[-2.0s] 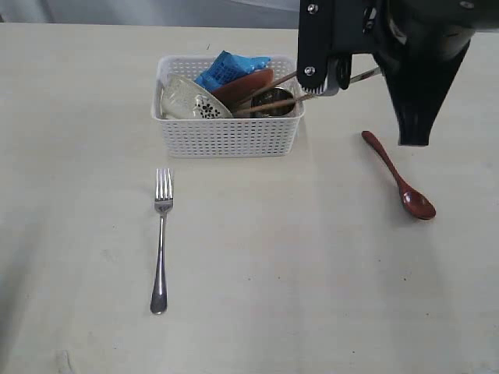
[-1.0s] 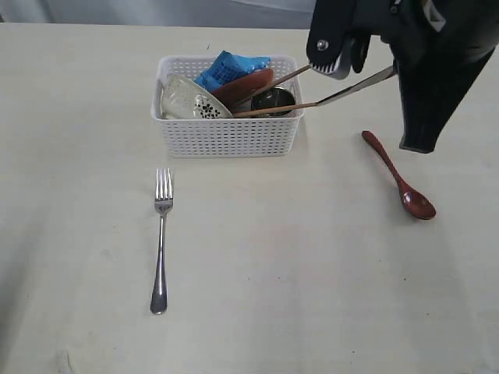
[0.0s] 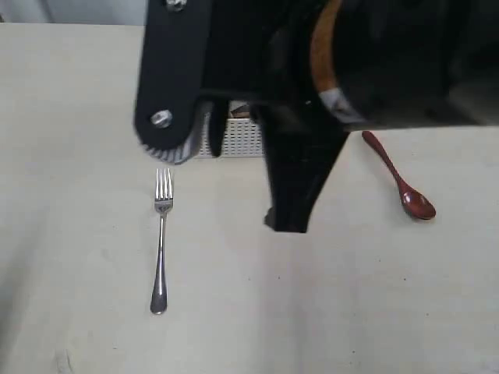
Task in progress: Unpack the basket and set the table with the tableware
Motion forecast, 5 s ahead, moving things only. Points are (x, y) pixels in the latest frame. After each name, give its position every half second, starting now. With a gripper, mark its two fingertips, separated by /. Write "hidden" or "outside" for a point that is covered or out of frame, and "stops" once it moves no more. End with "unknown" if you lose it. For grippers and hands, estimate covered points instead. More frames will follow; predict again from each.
steel fork: (161, 240) (161, 240) hidden hidden (179, 236) stops
robot's right gripper: (225, 164)/(225, 163) (78, 247)/(78, 246) (64, 294)/(64, 293) (138, 305)/(138, 305) outside/(23, 226) (144, 21)/(144, 21) outside outside outside outside outside

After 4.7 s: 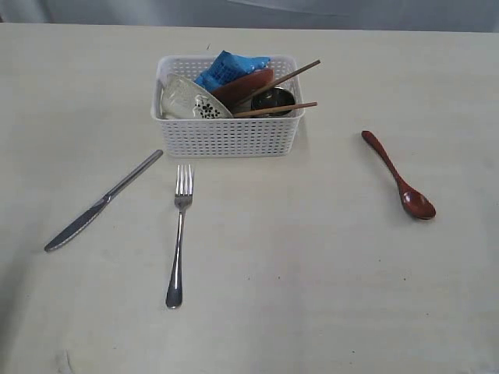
steel table knife: (104, 201) (104, 201) (104, 201) (104, 201) (104, 201) (104, 201) (104, 201) (104, 201) (104, 201) (97, 198) (88, 194)
robot's left gripper: outside outside outside outside outside outside outside (16, 146)/(54, 143) (105, 199)/(129, 209) (111, 204)/(133, 219) (119, 210)/(124, 215)

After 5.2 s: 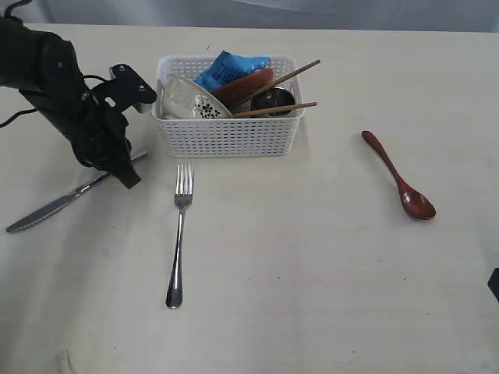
steel table knife: (76, 193) (64, 197) (52, 201) (44, 204) (43, 197) (43, 173) (46, 163) (48, 161) (48, 161) (48, 160) (49, 152)
robot's left gripper: (111, 214)/(115, 219) (63, 241)/(63, 241) (55, 206)/(55, 214) outside/(38, 251) (35, 256)/(73, 231) (35, 243)/(73, 237) (31, 226)/(66, 229) (47, 205)/(83, 183) (43, 227)/(76, 199) (43, 233)/(75, 205) (60, 214)/(68, 209)

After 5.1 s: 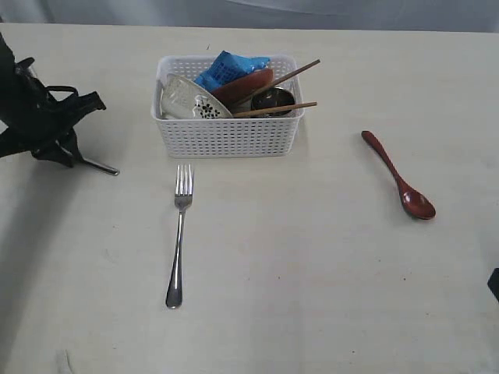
steel table knife: (50, 147) (50, 147) (50, 147) (50, 147) (51, 141) (93, 153) (131, 194) (148, 225) (149, 233) (128, 234) (97, 235)
robot's left gripper: (63, 220)/(72, 215) (62, 224)/(63, 224) (39, 196)/(74, 170) (47, 217)/(70, 195) (63, 211)/(76, 200) (87, 221)/(92, 220) (123, 264)/(129, 264) (143, 302)/(149, 301) (147, 309)/(153, 308) (111, 306)/(118, 305) (69, 310)/(76, 310)

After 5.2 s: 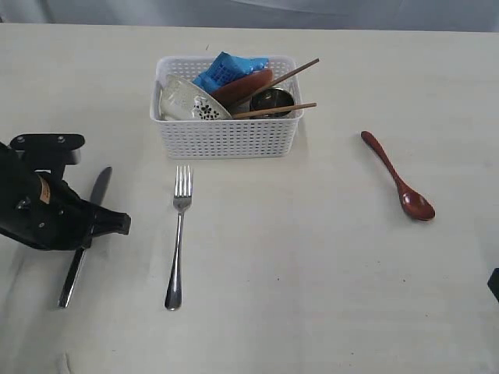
steel table knife: (85, 236) (81, 243) (78, 247) stops
steel fork: (179, 236) (179, 236) (179, 236) (179, 236) (173, 238) (135, 253) (95, 269) (92, 261) (89, 254) (91, 254) (93, 253)
robot's left gripper: (69, 310)/(75, 310) (35, 316)/(85, 316) (96, 286)/(136, 277) (169, 263)/(203, 263) (178, 269)/(187, 269) (138, 271)/(141, 271) (99, 303)/(102, 303) (103, 281)/(106, 281) (91, 287)/(94, 287) (92, 290)/(95, 290) (87, 285)/(101, 286)

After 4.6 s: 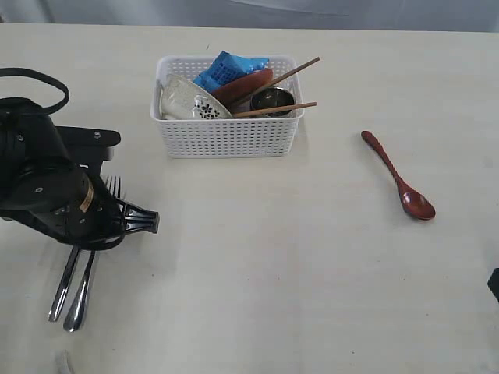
white plastic basket: (228, 107) (228, 107) (228, 107) (228, 105) (228, 103) (228, 100) (225, 97) (198, 96) (191, 96) stops
white floral ceramic bowl: (193, 104) (193, 104) (193, 104) (195, 102) (197, 99) (199, 96) (191, 74) (154, 62) (124, 48) (97, 33) (75, 15)
blue snack bag: (232, 72) (232, 72) (232, 72) (233, 66) (234, 59) (235, 51) (261, 47) (241, 47) (208, 55) (176, 64) (165, 80)
brown wooden plate: (237, 90) (237, 90) (237, 90) (237, 85) (236, 79) (236, 73) (254, 62) (230, 61) (207, 72) (188, 85) (179, 95)
wooden chopstick: (267, 87) (267, 87) (267, 87) (262, 91) (257, 95) (251, 100) (266, 88) (240, 86) (226, 92) (218, 100) (217, 102)
wooden chopstick: (259, 112) (259, 112) (259, 112) (257, 110) (255, 108) (252, 106) (261, 90) (235, 87) (222, 94) (215, 103) (213, 106)
small metal cup: (272, 107) (272, 107) (272, 107) (272, 104) (272, 102) (272, 99) (269, 95) (242, 94) (235, 94) stops
robot's left gripper: (94, 289)/(97, 289) (86, 285)/(102, 286) (108, 193)/(143, 197) (131, 69)/(168, 73) (188, 106)/(175, 137) (188, 136)/(182, 148) (168, 119)/(167, 121) (125, 112)/(123, 114) (95, 92)/(94, 94) (69, 87)/(68, 89) (77, 76)/(77, 78)

